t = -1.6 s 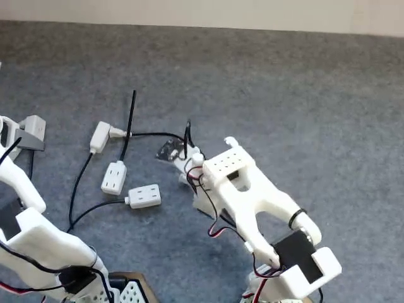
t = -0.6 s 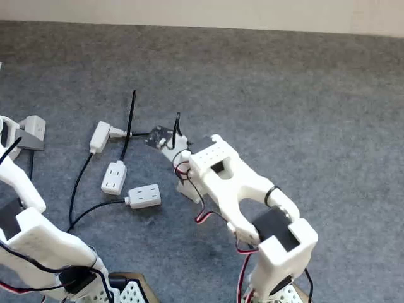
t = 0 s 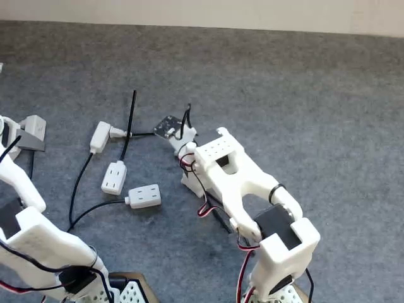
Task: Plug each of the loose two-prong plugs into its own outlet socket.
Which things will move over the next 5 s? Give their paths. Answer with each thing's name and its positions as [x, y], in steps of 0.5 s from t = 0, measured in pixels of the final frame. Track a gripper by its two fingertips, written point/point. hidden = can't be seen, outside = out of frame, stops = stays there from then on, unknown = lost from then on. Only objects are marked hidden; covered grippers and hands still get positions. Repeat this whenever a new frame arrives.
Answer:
white two-prong plug: hidden hidden hidden hidden hidden [170, 188] [170, 191] hidden [158, 181] [158, 182] [157, 186]
left gripper: [45, 148]/[41, 150] [83, 154]/[79, 157] [121, 161]/[116, 164] [146, 169]/[141, 172] [150, 178]/[145, 181] [158, 188]/[153, 191] [124, 166]/[120, 170] [62, 157]/[57, 160] [35, 158]/[32, 161] [30, 158]/[26, 161] [28, 160]/[24, 162]
right gripper: [189, 177]/[195, 172] [179, 185]/[184, 179] [169, 192]/[174, 186] [162, 197]/[167, 191] [160, 199]/[165, 193] [164, 192]/[169, 184] [165, 195]/[169, 187] [155, 180]/[157, 172] [157, 185]/[158, 177] [157, 186]/[158, 177] [157, 189]/[157, 181]

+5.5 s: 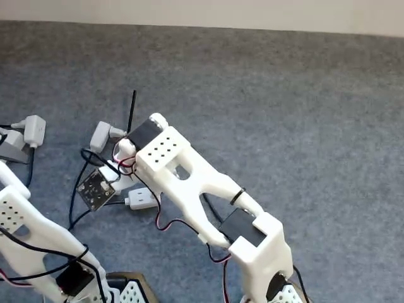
white two-prong plug: hidden hidden hidden hidden [173, 150] [184, 181] [185, 183] hidden hidden hidden hidden
left gripper: [28, 160]/[24, 162] [28, 160]/[24, 162] [28, 160]/[24, 162] [34, 154]/[30, 157] [48, 141]/[44, 145] [121, 128]/[116, 131] [147, 163]/[143, 167] [150, 184]/[145, 189] stops
right gripper: [157, 193]/[157, 184] [157, 190]/[157, 182] [157, 187]/[158, 179] [161, 177]/[163, 169] [171, 156]/[177, 148] [181, 186]/[187, 178] [183, 187]/[188, 179] [181, 189]/[187, 182] [180, 192]/[186, 185] [184, 195]/[190, 188] [186, 194]/[192, 187]

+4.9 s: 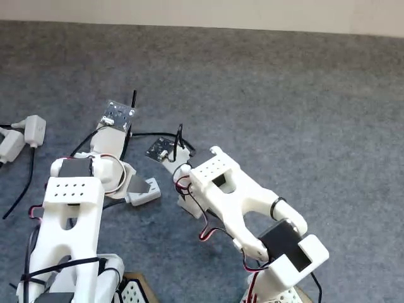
white two-prong plug: hidden hidden hidden hidden hidden hidden hidden [159, 170] [162, 177] [159, 181] [154, 185]
left gripper: [150, 187]/[146, 191] [150, 187]/[146, 191] [147, 177]/[143, 182] [139, 161]/[134, 166] [128, 157]/[123, 161] [117, 152]/[112, 156] [74, 142]/[69, 146] [22, 138]/[19, 142] [13, 136]/[10, 139] stops
right gripper: [186, 194]/[192, 187] [186, 194]/[193, 187] [180, 195]/[186, 188] [167, 195]/[173, 188] [166, 193]/[172, 185] [164, 190]/[170, 182] [154, 173]/[161, 166] [153, 170]/[161, 167] [156, 179]/[165, 176] [154, 183]/[162, 180] [149, 187]/[158, 183]

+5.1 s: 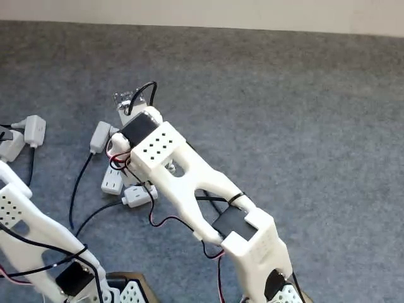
left gripper: [13, 135]/[9, 139] [13, 135]/[9, 139] [13, 135]/[9, 139] [12, 135]/[9, 139] [11, 136]/[8, 140] [11, 136]/[8, 140] [11, 136]/[8, 140] [11, 136]/[8, 140] [40, 140]/[34, 143] [75, 145]/[66, 146] [110, 150]/[98, 150]
right gripper: [148, 187]/[157, 183] [153, 186]/[162, 182] [150, 188]/[158, 184] [149, 188]/[158, 185] [152, 185]/[161, 182] [148, 189]/[157, 185] [146, 187]/[157, 182] [145, 184]/[156, 180] [162, 165]/[175, 161] [185, 143]/[199, 137] [207, 120]/[222, 114]

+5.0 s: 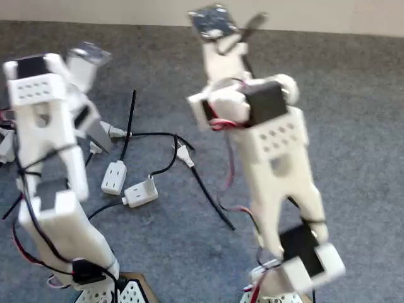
white outlet socket: [140, 194] [140, 194] [140, 194] [141, 195] hidden [64, 122] [69, 135] hidden [70, 134] [70, 136] hidden
white two-prong plug: [150, 184] [150, 184] [150, 184] [151, 185] hidden [70, 108] [73, 120] hidden [69, 119] hidden hidden
white outlet socket: [114, 178] hidden hidden hidden [114, 178] [114, 178] [114, 178] [114, 178] [114, 178] [111, 178] [102, 179]
left gripper: [110, 150]/[98, 150] [125, 178]/[114, 170] [140, 206]/[129, 191] [140, 205]/[134, 189] [109, 164]/[100, 153] [67, 136]/[57, 122] [76, 135]/[61, 128] [108, 157]/[88, 147] [130, 188]/[104, 177] [126, 179]/[102, 172] [111, 183]/[94, 172]
right gripper: [207, 120]/[222, 114] [220, 163]/[231, 158] [233, 206]/[239, 203] stops

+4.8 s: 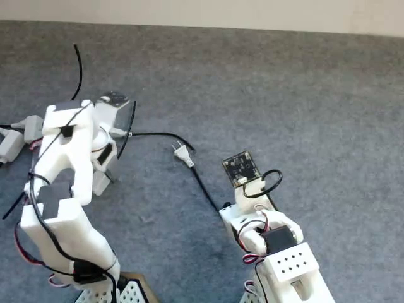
white outlet socket: [102, 179] [102, 179] hidden [102, 179] [108, 182] [112, 183] [112, 186] [111, 187] [132, 204] [148, 229] [145, 217]
white two-prong plug: [184, 155] [184, 155] [184, 155] [184, 155] [184, 155] [184, 155] [184, 155] [184, 155] [195, 166] [213, 192] [213, 192]
left gripper: [114, 182]/[95, 172] [107, 185]/[93, 173] [128, 196]/[104, 182] [116, 185]/[96, 175] [125, 197]/[100, 182] [134, 194]/[108, 181] [124, 192]/[106, 180] [117, 198]/[103, 184] [134, 219]/[123, 202] [143, 244]/[138, 225] [138, 210]/[129, 208]

